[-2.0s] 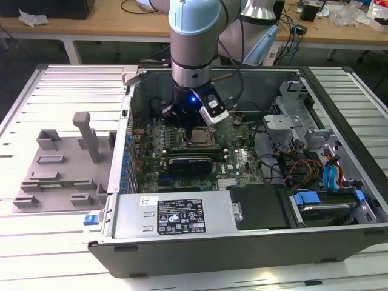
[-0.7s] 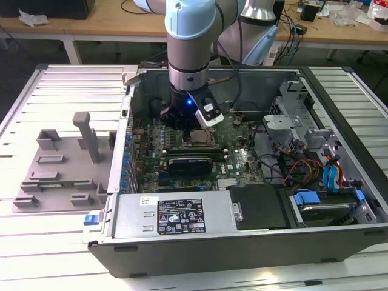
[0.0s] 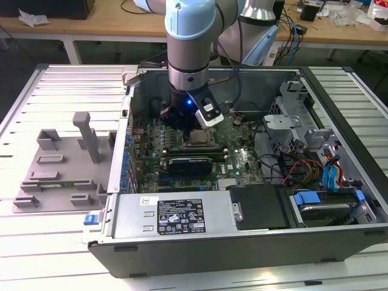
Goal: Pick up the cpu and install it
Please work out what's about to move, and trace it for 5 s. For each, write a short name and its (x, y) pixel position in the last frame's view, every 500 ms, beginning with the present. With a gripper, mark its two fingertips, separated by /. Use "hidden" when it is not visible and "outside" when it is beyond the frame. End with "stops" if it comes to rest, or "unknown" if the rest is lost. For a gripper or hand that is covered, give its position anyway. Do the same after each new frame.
gripper: (187, 138)/(187, 138) (187, 135)/(187, 135) (187, 137)/(187, 137) (187, 139)/(187, 139) (187, 137)/(187, 137) (187, 134)/(187, 134) (195, 132)/(195, 132) (200, 131)/(200, 131) (200, 128)/(200, 128) stops

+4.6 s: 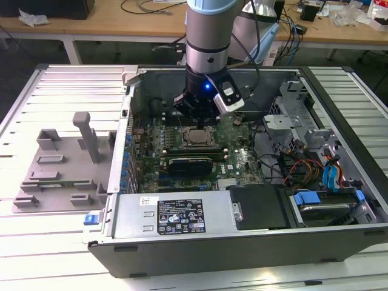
gripper: (200, 128)/(200, 128) (200, 127)/(200, 127) (201, 123)/(200, 123) (198, 122)/(198, 122) (191, 123)/(191, 123) (180, 123)/(180, 123) (172, 121)/(172, 122) (171, 113)/(170, 113) (170, 111)/(170, 111) (171, 112)/(171, 112) (180, 113)/(180, 113)

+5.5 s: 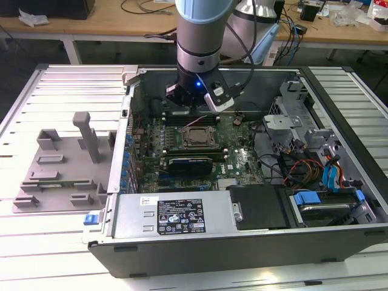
gripper: (193, 113)/(192, 113) (194, 115)/(194, 115) (196, 118)/(195, 118) (198, 121)/(197, 121) (197, 121)/(197, 121) (197, 121)/(197, 121) (198, 124)/(198, 124) stops

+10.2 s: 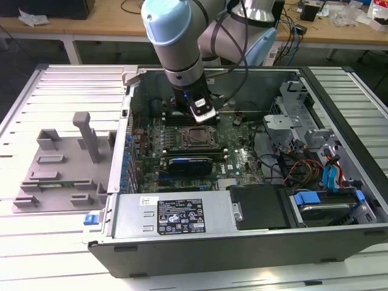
gripper: (201, 121)/(201, 121) (202, 126)/(202, 126) (202, 132)/(202, 132) (198, 133)/(198, 133) (199, 129)/(199, 129) stops

